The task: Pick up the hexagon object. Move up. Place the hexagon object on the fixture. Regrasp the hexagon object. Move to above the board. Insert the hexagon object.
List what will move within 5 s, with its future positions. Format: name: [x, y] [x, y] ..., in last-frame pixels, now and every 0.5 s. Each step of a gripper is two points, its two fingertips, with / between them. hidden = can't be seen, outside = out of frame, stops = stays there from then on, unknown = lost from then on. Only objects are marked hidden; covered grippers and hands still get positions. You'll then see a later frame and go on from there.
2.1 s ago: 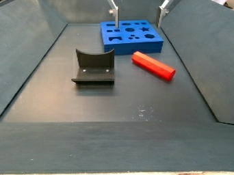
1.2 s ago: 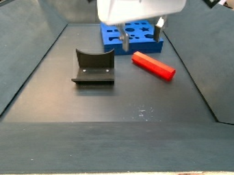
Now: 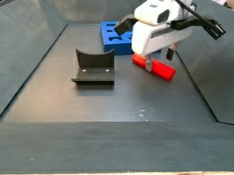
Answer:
red hexagonal peg: [154, 66] [154, 66] [155, 66] [156, 65] [158, 62] [161, 52] [162, 40] [166, 26] [169, 11] [162, 9] [152, 9]
gripper: [150, 70]/[167, 61] [152, 77]/[169, 68] [159, 78]/[166, 74] [160, 75]/[167, 71] [161, 73]/[168, 69] [163, 63]/[171, 59] [165, 52]/[173, 48] [170, 37]/[178, 34] [172, 21]/[182, 19] [158, 17]/[171, 17] [145, 15]/[159, 16]

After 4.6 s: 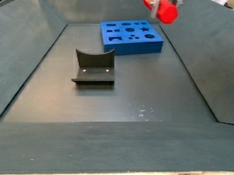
red hexagonal peg: [160, 8] [150, 9] [139, 11] [129, 12] [119, 14] [108, 14] [100, 16] [95, 22] [95, 42] [96, 52] [97, 54]
gripper: [155, 17]/[169, 17] [142, 15]/[156, 16] [130, 17]/[144, 18] [121, 21]/[135, 21] [111, 22]/[126, 21] [100, 22]/[115, 22] [92, 22]/[107, 22] [87, 26]/[102, 26] [88, 49]/[102, 49] [88, 67]/[100, 67] [78, 61]/[106, 61]

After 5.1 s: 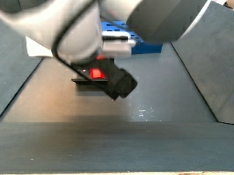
gripper: [77, 57]/[105, 57] [73, 39]/[104, 39] [71, 16]/[102, 15] outside outside outside outside outside outside [79, 14]/[109, 12] [82, 34]/[109, 32]

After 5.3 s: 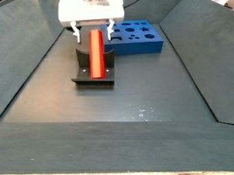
red hexagonal peg: [97, 54] [83, 40] [67, 18] [56, 5] [54, 3] [55, 4] [55, 4] [85, 1] [116, 0] hidden hidden
gripper: [82, 43]/[108, 41] [78, 31]/[91, 31] [61, 6]/[75, 6] outside outside outside outside outside outside outside outside

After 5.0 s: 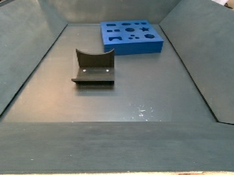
red hexagonal peg: hidden [136, 1] [144, 5] [148, 10] [150, 13] [151, 15] [152, 15] [153, 16] [153, 16] [150, 17] [147, 23]
gripper: outside outside outside outside [145, 3]/[155, 2] [146, 2]/[156, 2] [145, 3]/[155, 4] [146, 2]/[156, 3] [149, 2]/[159, 3] [147, 5]/[157, 6] [142, 13]/[151, 14]

